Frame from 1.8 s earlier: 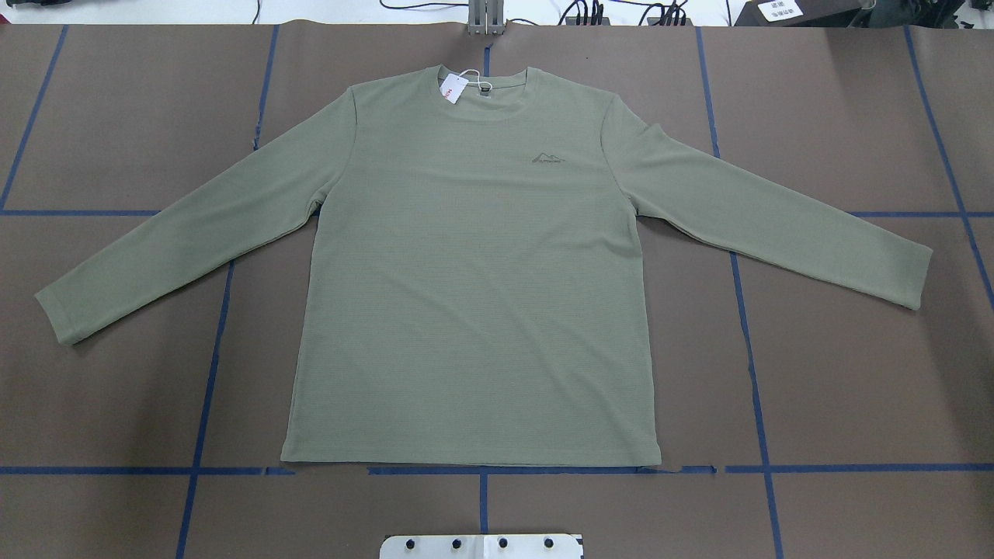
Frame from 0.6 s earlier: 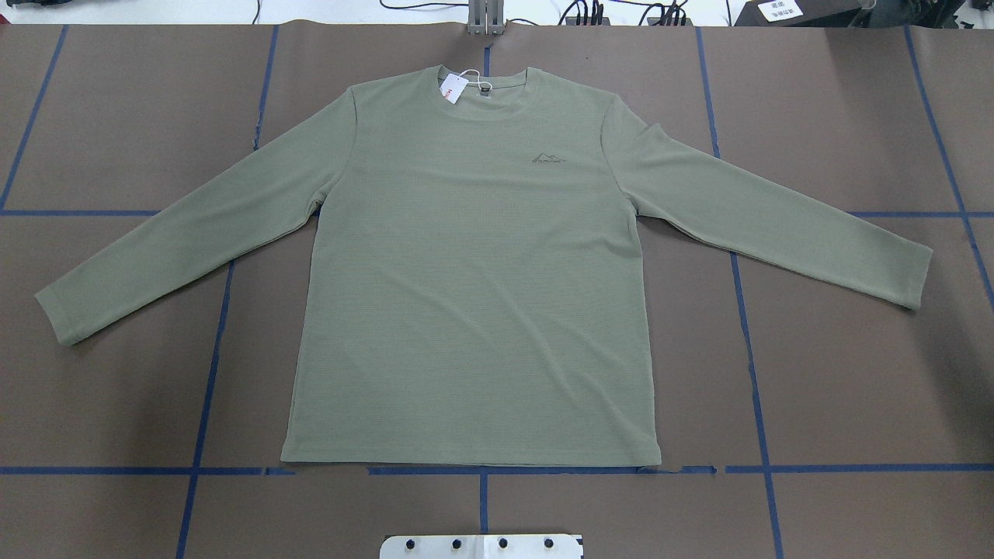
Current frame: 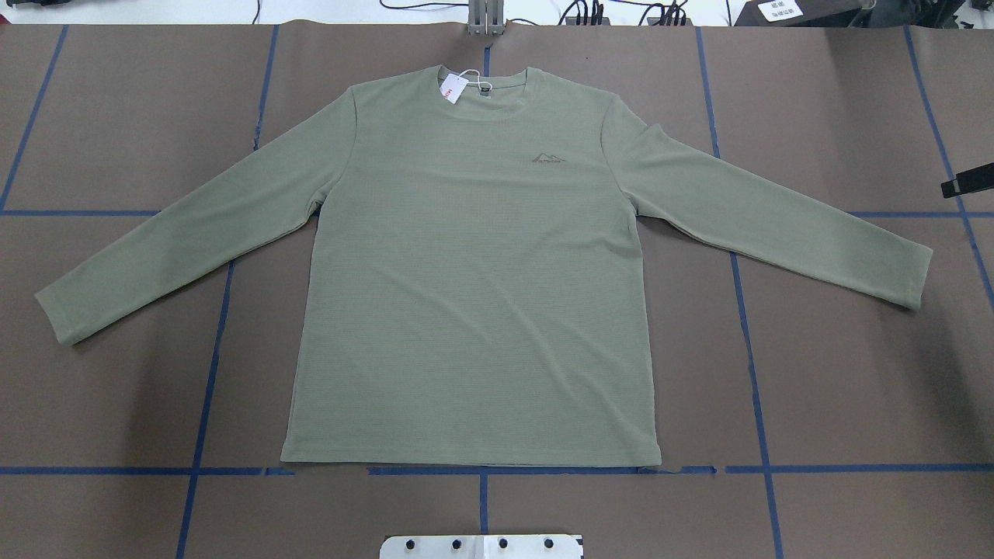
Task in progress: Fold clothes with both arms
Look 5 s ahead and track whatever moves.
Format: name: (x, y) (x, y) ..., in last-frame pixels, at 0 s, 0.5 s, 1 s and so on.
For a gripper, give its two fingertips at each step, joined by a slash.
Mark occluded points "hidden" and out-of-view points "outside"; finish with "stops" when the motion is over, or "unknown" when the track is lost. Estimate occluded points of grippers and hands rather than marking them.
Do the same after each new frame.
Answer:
green long-sleeve shirt: (480, 262) (480, 262) (480, 262) (480, 262) (480, 262) (480, 262) (480, 262) (479, 261) (469, 263) (455, 265) (445, 268)
robot's right gripper: (945, 191)/outside (902, 218)/(949, 215) (893, 240)/(931, 238) (889, 240)/(925, 238) (894, 245)/(930, 243) (898, 246)/(926, 245) (899, 232)/(900, 232) (892, 196)/(893, 196) (793, 145)/(795, 145) (584, 114)/(586, 115) (446, 121)/(447, 122)

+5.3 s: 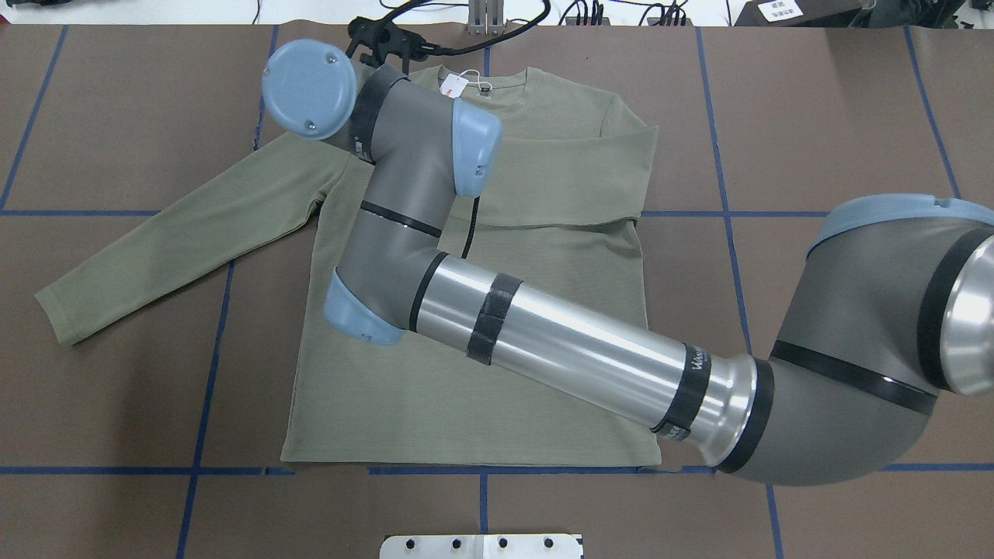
robot's left gripper: outside outside outside outside outside outside/(17, 279) (32, 291)/(71, 327) (50, 306)/(84, 338) (50, 323)/(64, 336) (59, 334)/(60, 335) (54, 330)/(66, 342)
robot's right gripper: (397, 134)/(398, 134) (348, 136)/(350, 136) (324, 126)/(350, 134) (327, 86)/(392, 101) (485, 78)/(556, 80) (718, 111)/(784, 102) (831, 164)/(899, 150) (839, 167)/(907, 153) stops

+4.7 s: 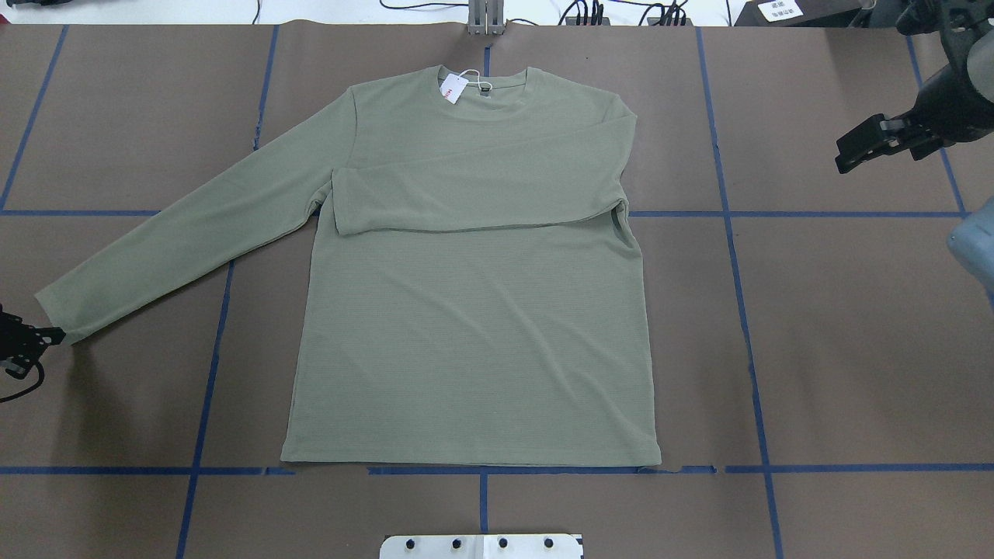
green long-sleeve shirt: (441, 272) (441, 272) (441, 272) (441, 272) (443, 271) (448, 269) (457, 267) (472, 269) (478, 273) stops
robot's left gripper: (59, 334)/(62, 337) (52, 329)/(67, 345) (54, 333)/(70, 350) (63, 337)/(68, 343) (77, 317)/(77, 317) (103, 222)/(104, 222) (210, 110)/(211, 110) (391, 61)/(392, 61) (541, 120)/(542, 120) (585, 207)/(585, 207) (595, 219)/(603, 220)
robot's right gripper: (840, 167)/(908, 154) (840, 167)/(908, 155) (841, 168)/(909, 155) (841, 168)/(909, 156) (864, 180)/(931, 165) (968, 204)/outside outside outside stops

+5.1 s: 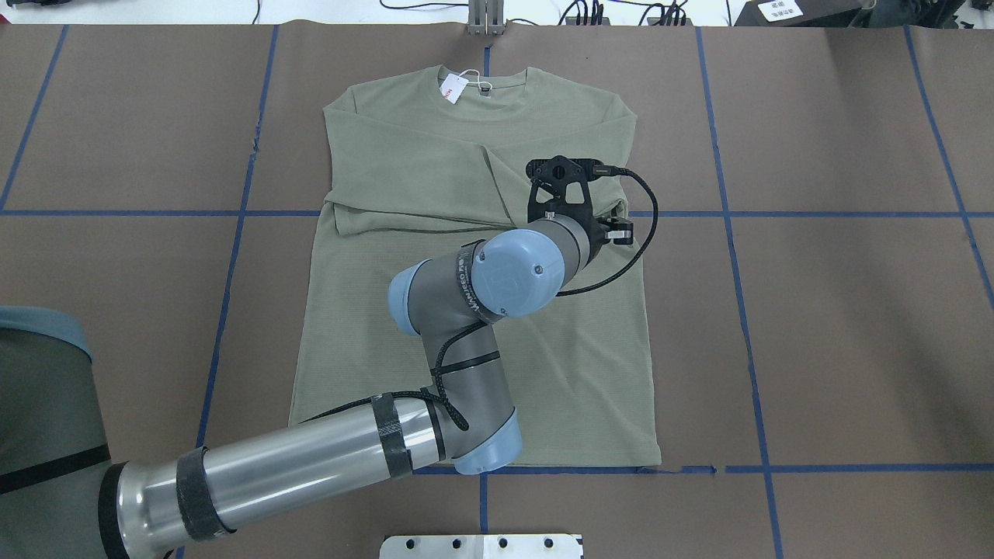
robot's left gripper: (592, 215)/(614, 216) (533, 179)/(594, 186) (390, 156)/(445, 175) (264, 137)/(311, 167) (222, 134)/(266, 167) (221, 135)/(266, 168) (220, 136)/(265, 168) stops
robot's right gripper: outside (952, 157)/outside (769, 143)/(822, 116) (608, 160)/(663, 134) (512, 183)/(565, 158) (497, 207)/(544, 184) (502, 219)/(544, 196) (510, 219)/(537, 201) (523, 209)/(525, 208) (542, 172)/(542, 172) (577, 151)/(577, 151)

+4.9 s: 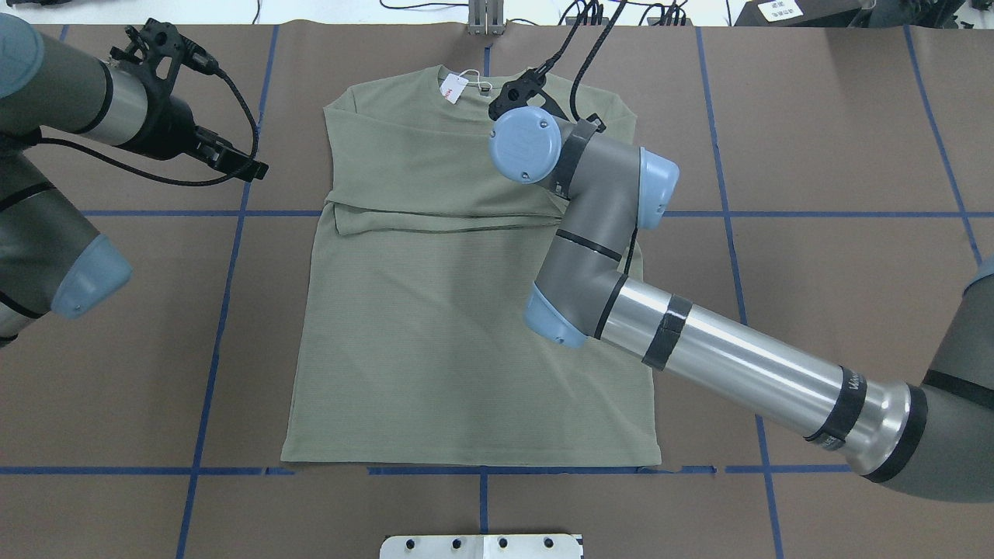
robot's left gripper: (218, 141)/(264, 171) (216, 144)/(261, 174) (215, 145)/(260, 175) (215, 145)/(260, 175) (215, 145)/(260, 175) (215, 145)/(260, 175) (216, 145)/(262, 173) (217, 145)/(263, 173) (217, 145)/(264, 172) (195, 172)/(246, 191) (199, 271)/(251, 276)
robot's right gripper: (572, 150)/(572, 150) (555, 158)/(578, 142) (529, 175)/(572, 149) (534, 185)/(568, 164) (548, 180)/(555, 176) (563, 166)/(563, 166) (600, 152)/(601, 152) (620, 150)/(621, 149) (599, 161)/(624, 142) (587, 201)/(642, 186) (603, 297)/(661, 303)

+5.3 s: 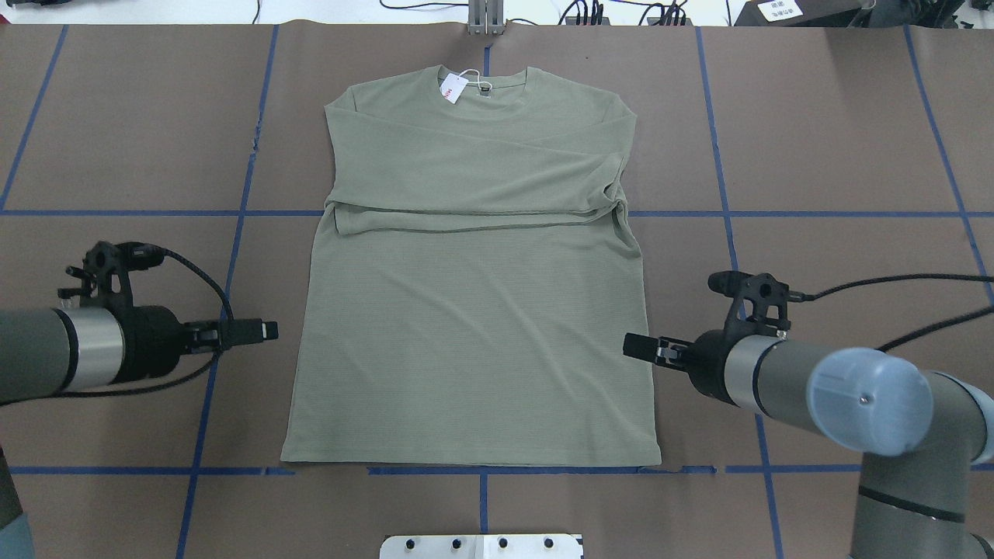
robot's left gripper: (230, 336)/(277, 331) (256, 414)/(296, 404) (275, 431)/(310, 422) (283, 440)/(317, 432) (297, 449)/(312, 446) (309, 449)/(311, 449) (317, 449)/(320, 449) stops
robot's right gripper: (625, 342)/(680, 353) (643, 378)/(695, 392) (644, 381)/(696, 395) (642, 384)/(695, 398) (640, 390)/(692, 403) (633, 400)/(681, 416) (634, 423)/(672, 443) (625, 436)/(660, 454) (628, 439)/(664, 456) (631, 442)/(667, 458) (642, 444)/(647, 446)

